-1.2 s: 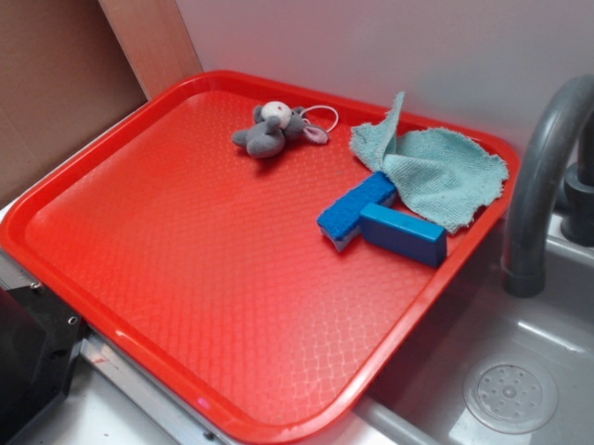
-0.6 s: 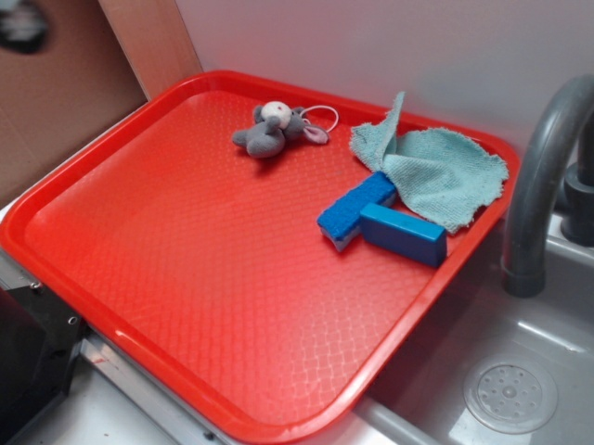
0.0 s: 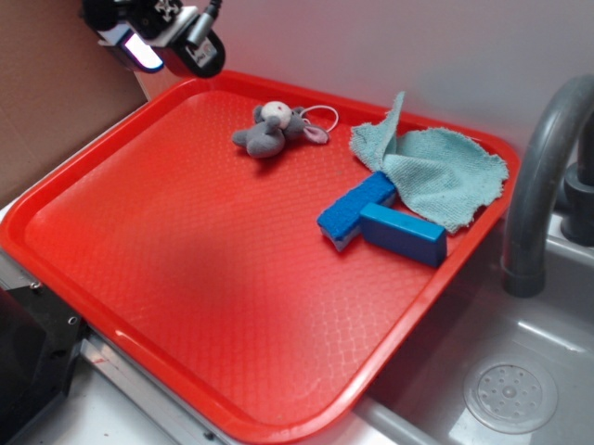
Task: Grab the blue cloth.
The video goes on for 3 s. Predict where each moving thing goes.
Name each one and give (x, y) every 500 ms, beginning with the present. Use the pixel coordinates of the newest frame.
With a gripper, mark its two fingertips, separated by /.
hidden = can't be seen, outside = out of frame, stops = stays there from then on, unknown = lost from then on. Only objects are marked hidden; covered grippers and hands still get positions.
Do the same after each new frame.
light blue cloth: (431, 171) (431, 171) (431, 171) (433, 171) (438, 168) (390, 150) (287, 91)
blue sponge: (357, 210) (357, 210) (357, 210) (357, 210) (364, 205) (346, 203) (318, 197)
robot's right gripper: (174, 57)/(217, 58) (174, 57)/(218, 58) (294, 127)/(352, 138) (361, 132)/(424, 145) (389, 148)/(448, 163) (387, 148)/(422, 155) (268, 57)/(287, 57)

